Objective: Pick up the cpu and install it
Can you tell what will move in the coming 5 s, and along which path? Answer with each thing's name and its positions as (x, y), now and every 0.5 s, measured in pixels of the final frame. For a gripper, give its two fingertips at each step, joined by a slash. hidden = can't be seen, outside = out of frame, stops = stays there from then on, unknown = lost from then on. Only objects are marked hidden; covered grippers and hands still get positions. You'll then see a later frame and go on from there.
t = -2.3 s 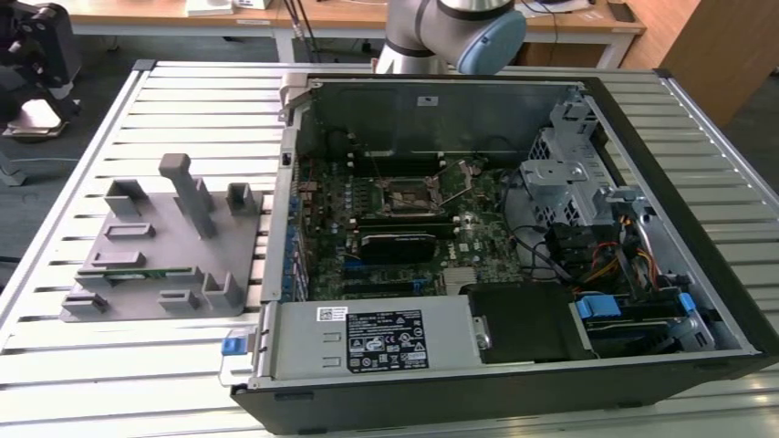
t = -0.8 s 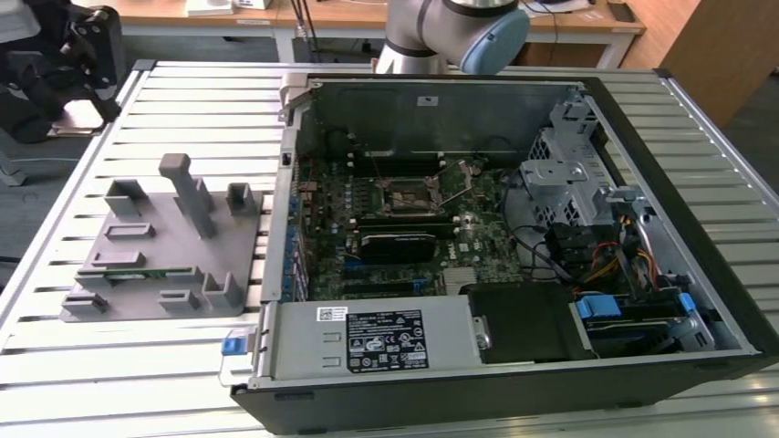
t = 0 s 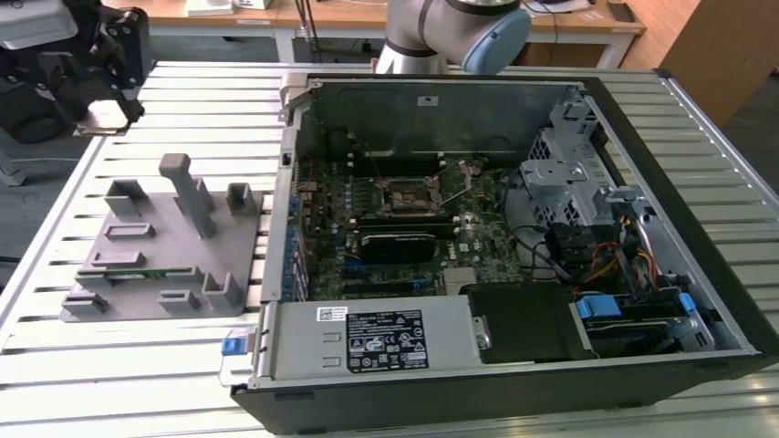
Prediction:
square silver CPU: (102, 118) (120, 118) (138, 118) (156, 118) (170, 119) (187, 119) (201, 119) (213, 119) (226, 119) (241, 119) (253, 119)
gripper: (138, 124)/(91, 124) (152, 124)/(106, 124) (169, 124)/(123, 124) (187, 125)/(141, 124) (205, 125)/(160, 125) (219, 125)/(175, 125) (231, 125)/(187, 125) (245, 125)/(200, 125) (257, 126)/(213, 125) (269, 126)/(225, 125) (280, 126)/(236, 125)

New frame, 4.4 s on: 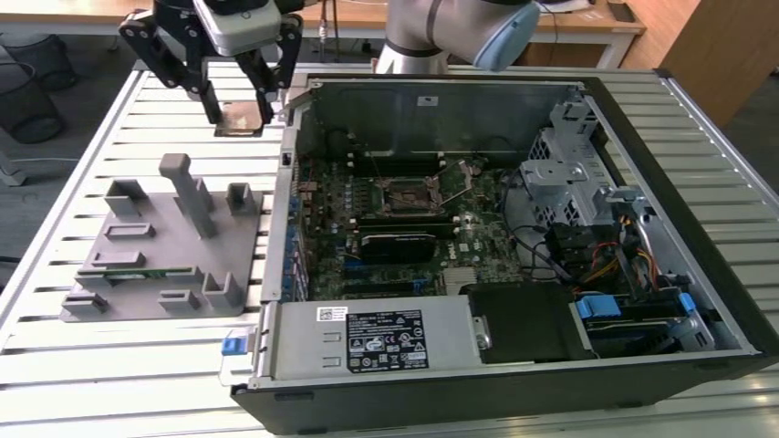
square silver CPU: (239, 119) (251, 119) (262, 119) (274, 119) (286, 120) (298, 120) (312, 120) (325, 120) (339, 120) (351, 120) (361, 120)
gripper: (267, 126)/(223, 125) (277, 126)/(234, 125) (289, 126)/(246, 125) (300, 126)/(257, 126) (311, 126)/(268, 126) (323, 126)/(280, 126) (336, 126)/(293, 126) (349, 127)/(307, 126) (361, 127)/(320, 126) (373, 127)/(331, 127) (383, 127)/(341, 127)

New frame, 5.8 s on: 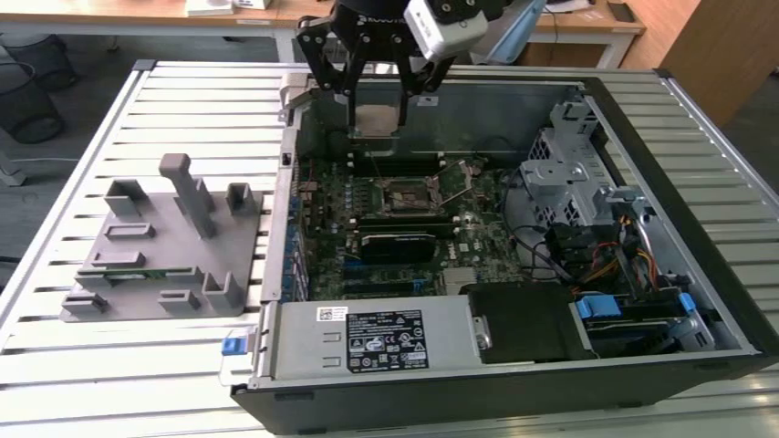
square silver CPU: (376, 120) (384, 119) (391, 117) (399, 115) (407, 113) (415, 112) (422, 112) stops
gripper: (396, 127)/(355, 127) (405, 127)/(364, 127) (412, 126)/(372, 126) (417, 122)/(378, 122) (424, 119)/(385, 119) (433, 118)/(394, 118) (440, 118)/(402, 117) stops

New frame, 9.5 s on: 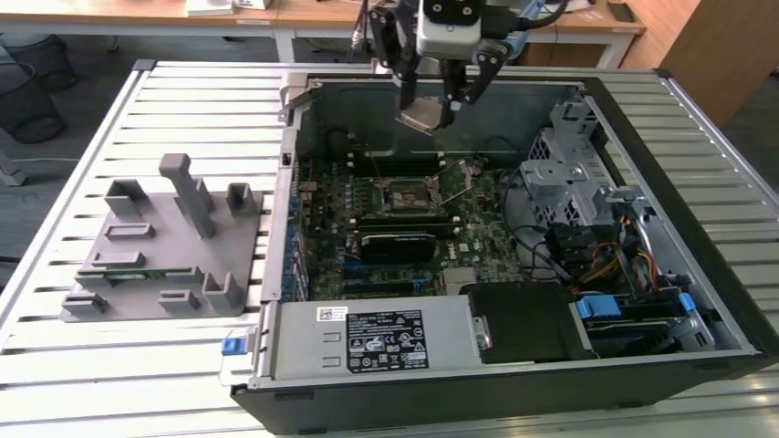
gripper: (442, 129)/(409, 114) (442, 131)/(410, 114) (441, 132)/(412, 114) (441, 133)/(413, 114) (440, 135)/(415, 114) (439, 137)/(416, 115) (438, 139)/(418, 116) (436, 141)/(419, 118) (434, 145)/(421, 120) stops

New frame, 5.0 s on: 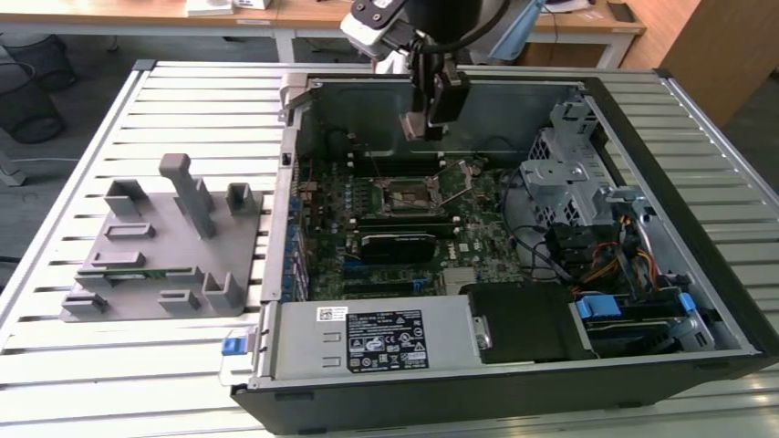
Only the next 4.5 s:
square silver CPU: (424, 125) (423, 129) (422, 131) (422, 132) (422, 135) (422, 139) (421, 144) (421, 149) (420, 153) (419, 158)
gripper: (430, 144)/(421, 120) (429, 147)/(421, 123) (428, 149)/(421, 126) (428, 149)/(420, 127) (426, 152)/(419, 129) (425, 156)/(419, 134) (424, 161)/(418, 139) (423, 166)/(418, 144) (423, 171)/(417, 149) (422, 176)/(416, 153)

